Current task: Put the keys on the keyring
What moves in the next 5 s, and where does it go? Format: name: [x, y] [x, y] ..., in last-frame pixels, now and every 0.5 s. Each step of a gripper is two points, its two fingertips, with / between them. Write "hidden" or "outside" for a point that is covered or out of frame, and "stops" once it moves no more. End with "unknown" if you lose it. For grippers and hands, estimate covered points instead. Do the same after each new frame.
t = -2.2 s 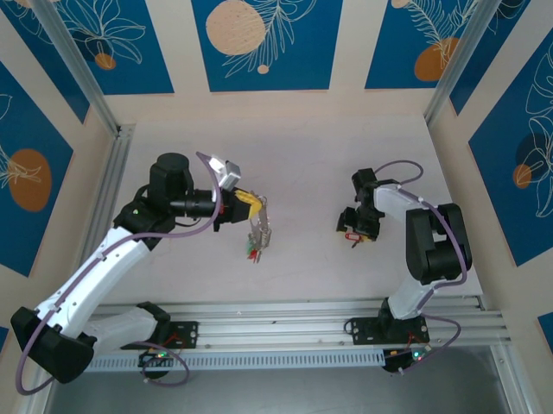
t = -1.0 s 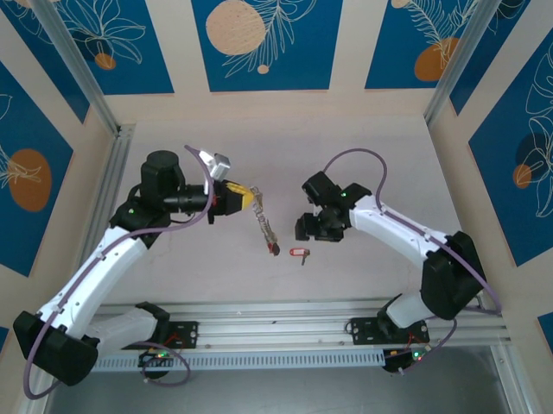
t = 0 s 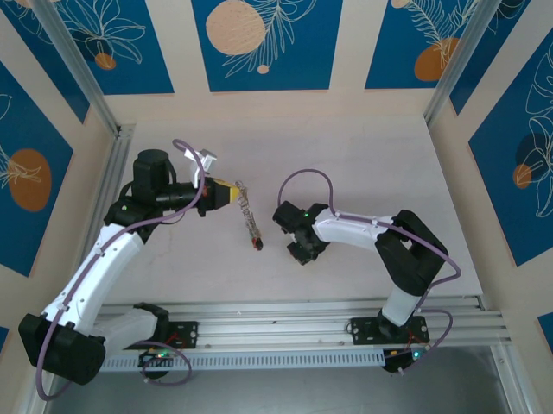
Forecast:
large metal keyring with keys: [248, 216] [247, 213] [239, 211] [245, 215] [232, 215] [233, 219] [233, 223] [228, 221] stops
key with red tag: hidden hidden [299, 258] [291, 254] [276, 235] [283, 242] [283, 248] [278, 240] stops
robot's left gripper: [238, 190]/[238, 190] [235, 190]/[235, 190] [234, 191]/[234, 191] [232, 191]/[232, 191] [230, 194]/[230, 194] [225, 201]/[225, 201] [222, 204]/[223, 204] [222, 203]/[222, 203] stops
robot's right gripper: [309, 251]/[316, 246] [310, 252]/[315, 249] [310, 248]/[310, 248] [298, 243]/[298, 243] [285, 226]/[285, 226] [292, 235]/[292, 235] [296, 247]/[296, 247] [290, 236]/[294, 235] [287, 237]/[299, 234] [286, 224]/[296, 221] [287, 233]/[295, 230]

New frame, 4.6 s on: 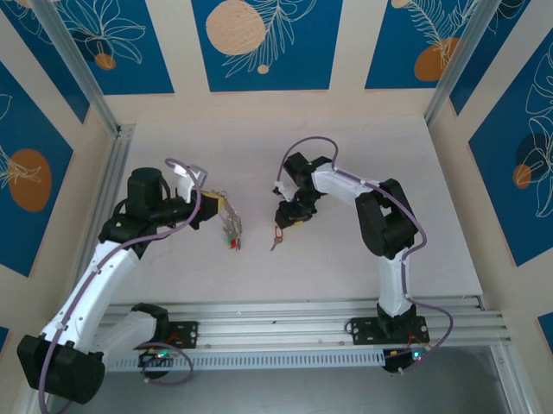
large metal keyring with keys: [230, 220] [231, 219] [232, 218] [228, 216] [228, 215] [222, 215] [235, 217] [243, 220] [249, 224] stops
key with red tag: [277, 238] [277, 238] [277, 238] [276, 239] [259, 234] [254, 228] [244, 219] [244, 215] [247, 212] stops
robot's left gripper: [222, 200]/[222, 200] [221, 198]/[221, 199] [221, 198]/[221, 198] [220, 197]/[221, 197] [220, 196]/[221, 196] [208, 182]/[208, 183] [227, 197]/[227, 197] [240, 200]/[240, 200] [245, 202]/[245, 202] stops
robot's right gripper: [286, 227]/[296, 223] [287, 235]/[295, 232] [287, 237]/[292, 235] [287, 238]/[287, 238] [270, 225]/[270, 225] [256, 216]/[256, 216] [248, 202]/[248, 201] [247, 191]/[247, 191] [252, 189]/[252, 189] [258, 194]/[258, 194] [252, 195]/[252, 195]

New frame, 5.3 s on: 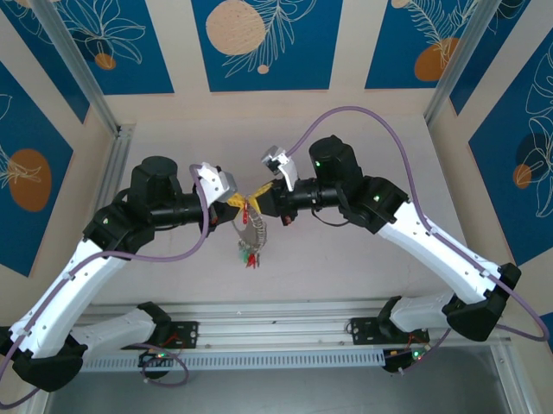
large metal keyring with keys: [251, 229] [255, 223] [255, 226] [255, 229] [250, 228] [243, 225] [242, 218] [242, 212] [243, 210] [244, 210] [240, 221]
key with red tag: [245, 211] [246, 210] [256, 209] [262, 210] [253, 219] [280, 213] [299, 238] [309, 254] [311, 258] [312, 259] hidden
robot's left gripper: [244, 204]/[245, 204] [245, 205]/[245, 205] [246, 210]/[246, 211] [244, 208]/[244, 208] [243, 207]/[243, 207] [235, 200]/[235, 200] [230, 195]/[230, 195] [231, 194]/[231, 194] [230, 190]/[230, 190] [232, 191]/[232, 191] [231, 196]/[232, 196]
robot's right gripper: [255, 192]/[255, 192] [256, 191]/[256, 191] [257, 186]/[257, 186] [269, 194]/[269, 194] [255, 206]/[255, 206] [292, 200]/[292, 200] [311, 234]/[311, 234] [317, 250]/[317, 250] [323, 254]/[330, 261] [331, 250]/[342, 255] [315, 261]/[324, 260]

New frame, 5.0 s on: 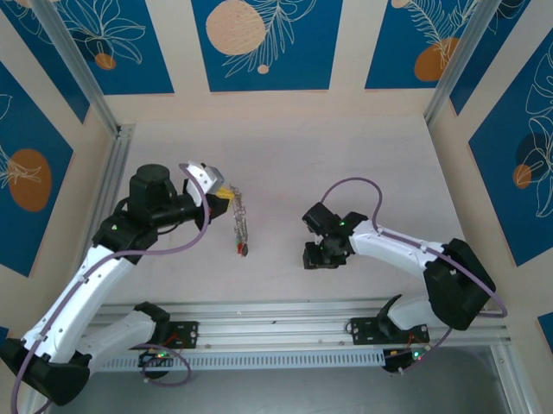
large metal keyring with keys: [240, 221] [239, 217] [240, 219] [241, 219] [242, 215] [242, 216] [242, 217] [242, 218] [242, 221] [243, 223] [245, 233]
key with red tag: hidden [312, 259] [312, 259] [312, 259] hidden hidden hidden hidden hidden [251, 236] [247, 218]
robot's left gripper: [231, 196]/[232, 196] [231, 196]/[231, 196] [231, 197]/[231, 197] [231, 197]/[232, 197] [231, 197]/[231, 197] [232, 195]/[232, 196] [232, 195]/[232, 196] [232, 196]/[232, 196] [233, 196]/[233, 196] [236, 203]/[236, 204] [239, 210]/[239, 211]
robot's right gripper: [314, 260]/[324, 260] [318, 256]/[326, 256] [316, 255]/[324, 255] [320, 257]/[325, 257] [324, 256]/[328, 256] [325, 256]/[330, 255] [327, 255]/[327, 255] [314, 239]/[314, 239] [278, 241]/[278, 241] [255, 222]/[255, 222] [251, 203]/[251, 203]

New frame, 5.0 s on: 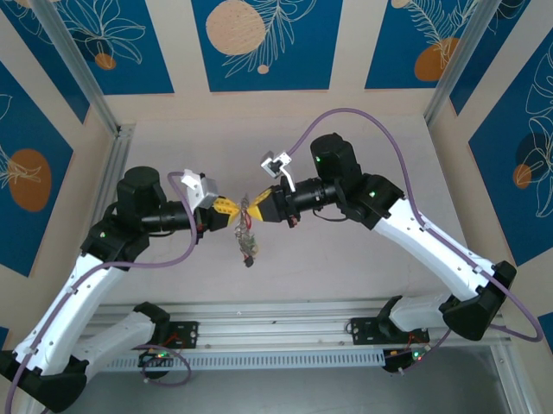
large metal keyring with keys: [245, 233] [245, 239] [247, 234] [250, 241] [246, 234] [232, 224] [225, 221] stops
key with red tag: [247, 218] [246, 216] [249, 216] [262, 238] [272, 240] stops
robot's left gripper: [239, 211]/[239, 211] [240, 215]/[240, 215] [240, 216]/[240, 217] [240, 217]/[240, 217] [238, 213]/[238, 214] [222, 205]/[222, 205] [216, 204]/[216, 204] stops
robot's right gripper: [251, 203]/[251, 203] [251, 200]/[251, 200] [254, 198]/[254, 198] [258, 197]/[258, 197] [271, 201]/[280, 197] [293, 220]/[307, 219] [271, 224]/[281, 222] [273, 236]/[281, 234] [273, 236]/[278, 235] stops

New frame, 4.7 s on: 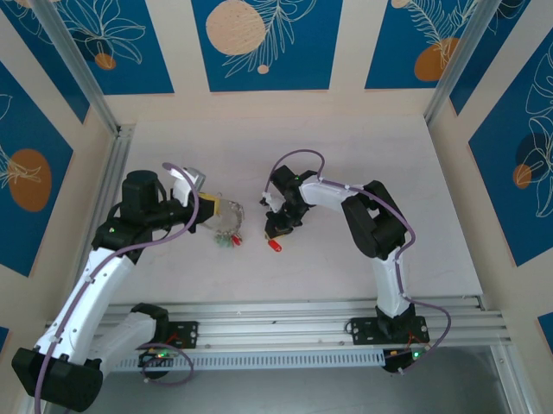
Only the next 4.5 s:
large metal keyring with keys: [223, 218] [224, 218] [239, 230] [253, 243] [260, 230] [256, 244] [258, 235] [257, 247] [256, 248] [262, 241]
key with red tag: [272, 241] [267, 243] [265, 233] [263, 223] [261, 225] [262, 229] [265, 226] [268, 227] [281, 230] [276, 221]
robot's left gripper: [217, 201]/[217, 202] [217, 201]/[217, 202] [220, 199]/[220, 199] [242, 219]/[242, 219] [252, 218]/[252, 218] [252, 219]/[252, 220] [249, 220]/[250, 220] [248, 222]/[249, 222] [244, 222]/[244, 223] [253, 217]/[253, 218]
robot's right gripper: [274, 236]/[275, 236] [271, 232]/[271, 232] [266, 217]/[266, 217] [268, 202]/[268, 202] [265, 209]/[265, 209] [263, 215]/[263, 215] [270, 209]/[270, 209] [269, 212]/[269, 212] [286, 213]/[286, 213] [279, 203]/[279, 203]

